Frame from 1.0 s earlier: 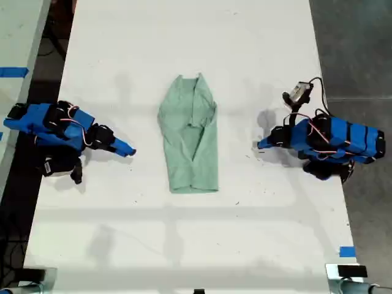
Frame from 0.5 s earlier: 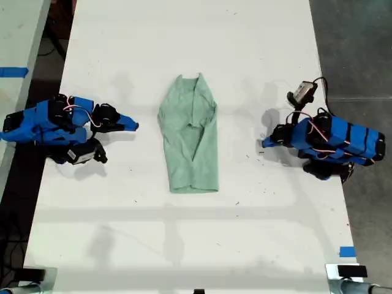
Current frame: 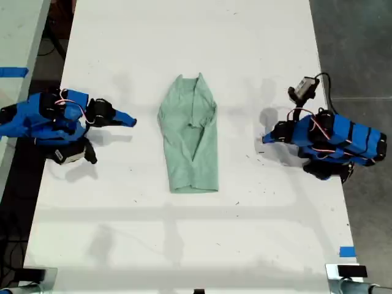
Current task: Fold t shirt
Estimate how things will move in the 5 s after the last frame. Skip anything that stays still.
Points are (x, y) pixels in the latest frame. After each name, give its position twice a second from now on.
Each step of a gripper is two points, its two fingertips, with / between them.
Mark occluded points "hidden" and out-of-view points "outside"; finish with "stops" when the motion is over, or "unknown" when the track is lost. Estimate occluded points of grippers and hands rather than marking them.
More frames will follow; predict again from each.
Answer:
green t-shirt: (190, 135) (190, 135) (190, 135) (189, 133) (189, 126) (188, 119) (188, 115) (189, 112) (190, 110) stops
robot's left gripper: (137, 125)/(137, 125) (166, 162)/(173, 163) (169, 182)/(177, 184) (173, 187)/(174, 187) (173, 187)/(173, 187) (172, 166)/(172, 166) (174, 86)/(174, 86) (167, 88)/(174, 86) (146, 44)/(146, 43) (101, 124)/(101, 124) (133, 147)/(133, 147)
robot's right gripper: (264, 141)/(263, 141) (236, 151)/(231, 151) (226, 172)/(214, 174) (222, 177)/(211, 179) (215, 183)/(212, 183) (203, 156)/(202, 156) (205, 97)/(204, 97) (225, 90)/(210, 85) (245, 78)/(241, 77) (267, 140)/(266, 139) (265, 161)/(264, 161)

